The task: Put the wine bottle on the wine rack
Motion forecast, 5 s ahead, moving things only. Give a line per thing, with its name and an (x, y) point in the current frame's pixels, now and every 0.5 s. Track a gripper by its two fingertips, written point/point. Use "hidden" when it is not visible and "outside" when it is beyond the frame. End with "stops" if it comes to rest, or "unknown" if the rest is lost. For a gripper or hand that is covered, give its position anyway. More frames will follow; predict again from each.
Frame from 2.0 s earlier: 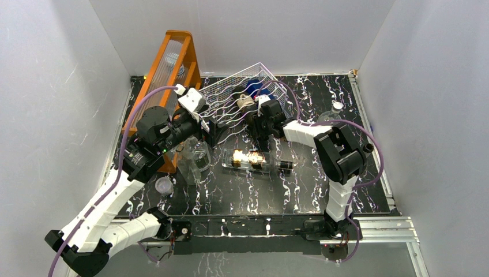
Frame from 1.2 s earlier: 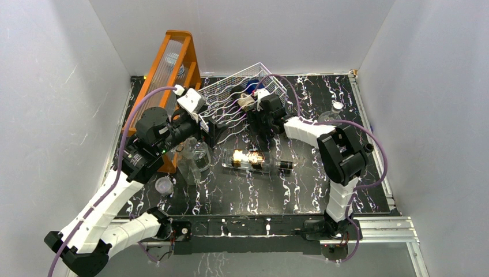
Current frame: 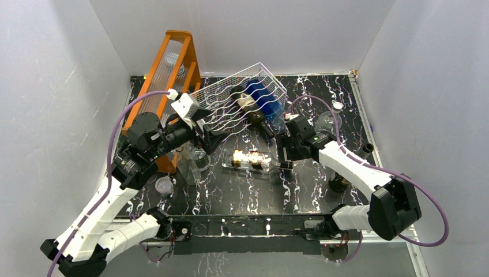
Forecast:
clear bottle with black and gold label: (254, 161) (253, 161) (252, 161) (251, 162) (251, 162) (253, 160) (259, 165) (262, 166) (264, 168) stops
robot's left gripper: (211, 112)/(230, 132) (209, 115)/(227, 136) (210, 114)/(227, 137) (209, 112)/(228, 133) (209, 108)/(228, 129) (212, 108)/(230, 131) (239, 137)/(244, 162) (256, 155)/(256, 176) (260, 160)/(259, 179) (264, 166)/(259, 184) (266, 162)/(265, 180)
robot's right gripper: (280, 159)/(297, 156) (278, 165)/(296, 161) (273, 169)/(287, 162) (276, 176)/(286, 166) (278, 178)/(282, 173) (280, 173)/(284, 167) (285, 171)/(288, 164) (285, 171)/(288, 164) (285, 170)/(287, 163) (281, 166)/(284, 159) (277, 162)/(280, 155)

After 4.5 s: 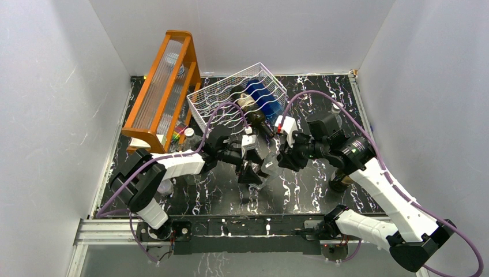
clear bottle with black and gold label: (265, 169) (268, 167) (271, 165) (271, 162) (268, 156) (268, 150) (268, 139) (263, 128) (256, 124) stops
robot's left gripper: (263, 164)/(263, 182) (267, 166)/(262, 184) (267, 162)/(261, 183) (272, 157)/(269, 178) (275, 162)/(271, 177) (269, 147)/(270, 164) (258, 122)/(260, 138) (254, 112)/(254, 125) (254, 111)/(252, 124) (256, 108)/(254, 120) (257, 108)/(254, 121)
robot's right gripper: (278, 163)/(281, 156) (277, 162)/(280, 154) (275, 154)/(278, 146) (272, 148)/(276, 141) (272, 146)/(275, 138) (276, 150)/(283, 134) (272, 148)/(282, 130) (270, 126)/(285, 116) (275, 149)/(291, 140) (270, 153)/(279, 148) (270, 152)/(277, 149)

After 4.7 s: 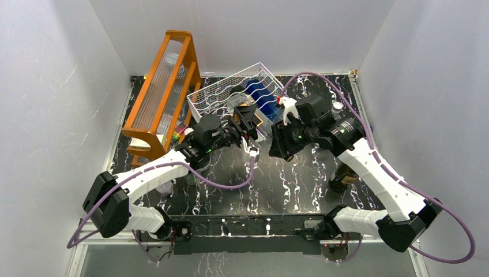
clear bottle with black and gold label: (257, 121) (257, 121) (257, 121) (258, 124) (260, 129) (261, 135) (256, 143) (251, 147) (247, 147) (246, 144) (243, 136)
robot's left gripper: (256, 108)/(254, 120) (257, 108)/(254, 121) (256, 108)/(253, 121) (255, 100)/(252, 121) (241, 98)/(246, 121) (219, 98)/(240, 119) (207, 114)/(231, 126) (206, 113)/(230, 125) (206, 112)/(230, 126) (204, 112)/(228, 125) (208, 116)/(231, 129)
robot's right gripper: (270, 153)/(279, 148) (270, 152)/(277, 149) (270, 154)/(276, 150) (273, 152)/(280, 148) (280, 151)/(287, 148) (276, 163)/(282, 160) (269, 172)/(275, 170) (263, 171)/(268, 169) (259, 172)/(265, 170) (258, 169)/(264, 167) (255, 161)/(261, 158)

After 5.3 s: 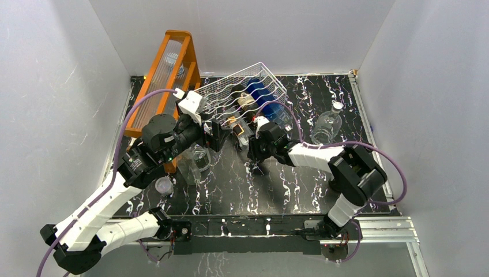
clear bottle with black and gold label: (240, 131) (236, 126) (232, 121) stops
clear unlabelled glass bottle: (188, 168) (188, 168) (188, 168) (188, 168) (188, 168) (188, 168) (188, 168) (188, 168) (186, 168) (195, 173) (218, 170)
robot's left gripper: (208, 116)/(231, 129) (200, 112)/(224, 126) (199, 114)/(223, 128) (199, 115)/(223, 128) (196, 114)/(220, 127) (194, 112)/(219, 126) (168, 87)/(197, 102) (161, 86)/(190, 102) (159, 87)/(188, 103) (152, 88)/(183, 102) (166, 102)/(195, 115)
robot's right gripper: (248, 154)/(254, 152) (238, 143)/(244, 141) (234, 139)/(240, 137) (233, 136)/(242, 134) (231, 132)/(246, 129) (234, 127)/(248, 122) (207, 155)/(217, 143) (181, 155)/(191, 141) (174, 155)/(181, 145) (177, 153)/(181, 146) (208, 153)/(213, 146)

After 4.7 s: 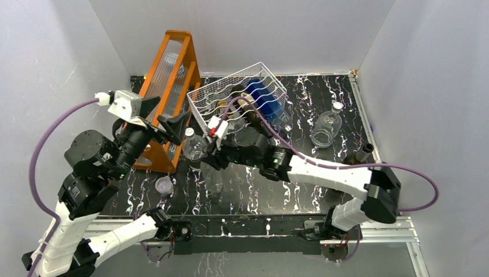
clear unlabelled glass bottle: (212, 176) (225, 164) (238, 153) (243, 150) (245, 147) (247, 143) (247, 137) (249, 135) (248, 139) (247, 145) (246, 148)
robot's left gripper: (161, 97)/(191, 110) (188, 120)/(212, 135) (217, 146)/(234, 163) (227, 152)/(242, 169) (233, 153)/(245, 169) (237, 154)/(243, 165) (231, 135)/(237, 149) (232, 122)/(237, 135) (231, 123)/(233, 135) (231, 125)/(233, 137) (231, 129)/(232, 140)
robot's right gripper: (201, 156)/(205, 149) (233, 135)/(240, 130) (247, 126)/(254, 124) (249, 127)/(256, 126) (252, 124)/(258, 124) (255, 123)/(261, 123) (259, 127)/(276, 123) (267, 130)/(285, 121) (259, 135)/(278, 123) (249, 153)/(264, 139) (244, 159)/(254, 149)

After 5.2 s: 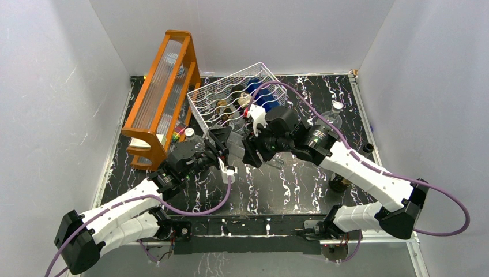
clear unlabelled glass bottle: (246, 148) (249, 148) (251, 147) (241, 151) (231, 149) (221, 147) (217, 139) (214, 134) (213, 132) stops
robot's left gripper: (231, 129)/(232, 140) (230, 123)/(233, 144) (216, 110)/(230, 135) (196, 97)/(223, 112) (207, 105)/(232, 116) (205, 105)/(231, 115) (208, 105)/(233, 116) (209, 106)/(234, 117) (208, 106)/(233, 117) stops
robot's right gripper: (244, 160)/(254, 149) (248, 156)/(260, 146) (254, 161)/(267, 154) (241, 163)/(254, 159) (231, 159)/(243, 155) (223, 154)/(235, 150) (215, 138)/(226, 136) (212, 136)/(223, 135) (212, 136)/(224, 136) (211, 135)/(225, 135) (212, 130)/(226, 131)

